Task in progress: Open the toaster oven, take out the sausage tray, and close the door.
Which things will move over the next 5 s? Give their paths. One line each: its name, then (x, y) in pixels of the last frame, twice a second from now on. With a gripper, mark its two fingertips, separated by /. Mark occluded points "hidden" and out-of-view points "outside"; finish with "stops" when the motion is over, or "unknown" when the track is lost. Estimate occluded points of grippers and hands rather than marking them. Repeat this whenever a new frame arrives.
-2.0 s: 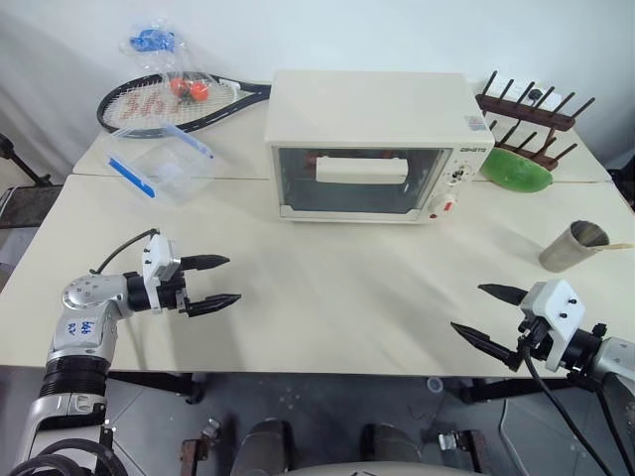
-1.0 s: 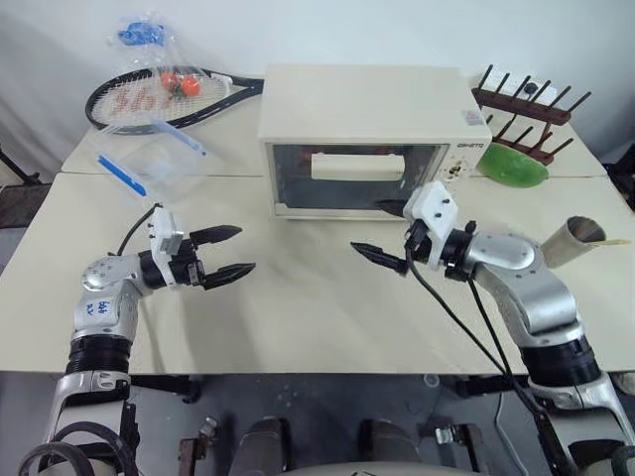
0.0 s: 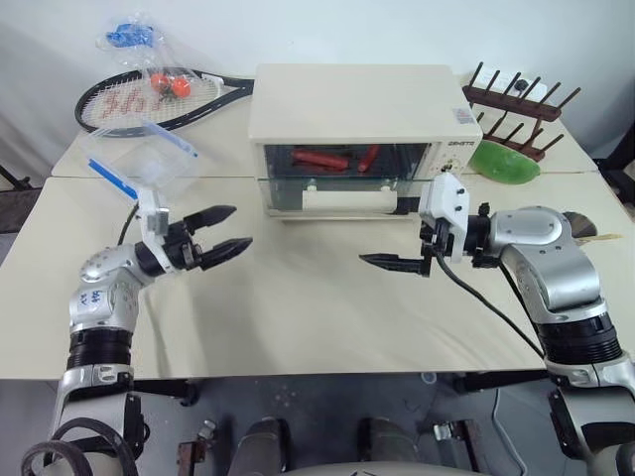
glass toaster oven door with white handle: (344, 197) (345, 207) (345, 216) (351, 223) (352, 225) (355, 232) (350, 260) (348, 260) (346, 260) (343, 260) (340, 260)
thick red sausage: (319, 160) (320, 160) (321, 161) (325, 164) (325, 165) (327, 165) (327, 165) (323, 164) (320, 165) (315, 168) (311, 171)
left gripper: (236, 208)/(253, 239) (258, 202)/(269, 221) (280, 196)/(285, 202) (296, 206)/(297, 209) (297, 212)/(298, 215) (301, 216)/(302, 219) (299, 251)/(299, 254) (296, 230)/(296, 233) (275, 217)/(276, 221) (257, 220)/(259, 223) (243, 220)/(246, 223)
right gripper: (375, 203)/(358, 257) (374, 218)/(356, 271) (372, 232)/(354, 285) (382, 239)/(366, 292) (390, 242)/(375, 294) (421, 250)/(404, 292) (487, 236)/(466, 287) (383, 198)/(355, 229) (365, 186)/(351, 208) (353, 179)/(345, 193) (342, 176)/(340, 181)

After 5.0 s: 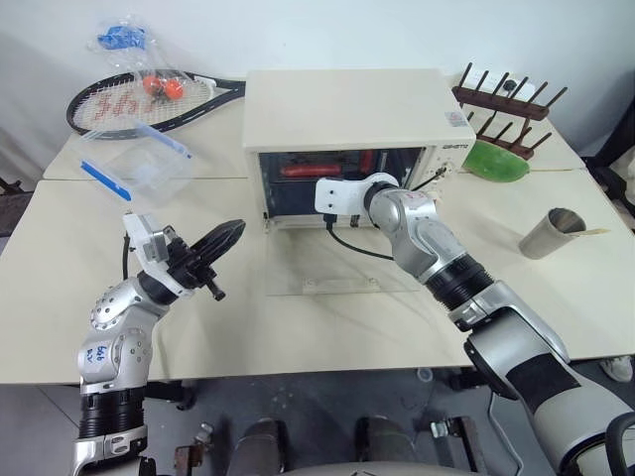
metal baking tray: (330, 162) (327, 167) (325, 179) (325, 195) (330, 215) (334, 224) (330, 230) (325, 239) (329, 239) (331, 253) (316, 266)
thick red sausage: (311, 171) (307, 176) (304, 194) (304, 213) (306, 237) (307, 250) (305, 260) (303, 273) (306, 272) (308, 282) (294, 293)
slim red sausage: (366, 158) (365, 162) (366, 174) (369, 190) (375, 211) (366, 218) (361, 221) (357, 228) (360, 228) (358, 243) (342, 255)
left gripper: (243, 220)/(246, 223) (234, 214)/(252, 232) (225, 214)/(246, 236) (225, 215)/(247, 236) (231, 219)/(251, 236) (233, 227)/(248, 238) (250, 229)/(256, 237) (277, 231)/(270, 241) (281, 241)/(278, 247) (286, 255)/(283, 260) (273, 268)/(270, 273)
right gripper: (342, 176)/(340, 181) (339, 178)/(338, 183) (339, 194)/(339, 199) (340, 212)/(341, 217) (343, 237)/(344, 243) (348, 249)/(350, 255) (348, 256)/(350, 262) (347, 265)/(349, 272) (350, 265)/(352, 272) (353, 278)/(354, 295) (367, 282)/(366, 337)

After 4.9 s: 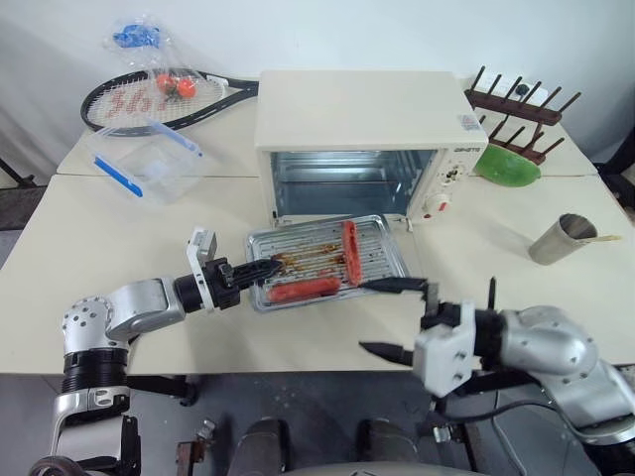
glass toaster oven door with white handle: (348, 260) (347, 260) (345, 260) (347, 260) (348, 227) (350, 197) (353, 186) (364, 187) (379, 190) (366, 188) (353, 185)
metal baking tray: (326, 263) (275, 279) (223, 295) (185, 293) (166, 285) (196, 295) (258, 292) (318, 288) (342, 289) (336, 292) (328, 294)
thick red sausage: (304, 290) (257, 307) (210, 325) (195, 321) (179, 309) (201, 321) (244, 316) (297, 303) (322, 302) (317, 305) (311, 308)
slim red sausage: (351, 253) (304, 262) (256, 272) (220, 264) (198, 257) (233, 270) (299, 279) (368, 289) (392, 300) (386, 302) (379, 300)
left gripper: (283, 264)/(280, 269) (233, 285)/(231, 290) (183, 305)/(182, 311) (155, 314)/(157, 319) (139, 308)/(141, 313) (165, 313)/(166, 318) (217, 296)/(215, 302) (277, 284)/(274, 289) (303, 279)/(299, 284) (283, 279)/(279, 282) (256, 269)/(252, 271)
right gripper: (358, 285)/(358, 344) (400, 273)/(399, 308) (443, 262)/(440, 272) (419, 281)/(419, 284) (413, 235)/(413, 238) (409, 199)/(409, 203) (416, 234)/(416, 237) (433, 259)/(433, 263) (441, 261)/(441, 265) (442, 270)/(442, 274) (442, 278)/(440, 291)

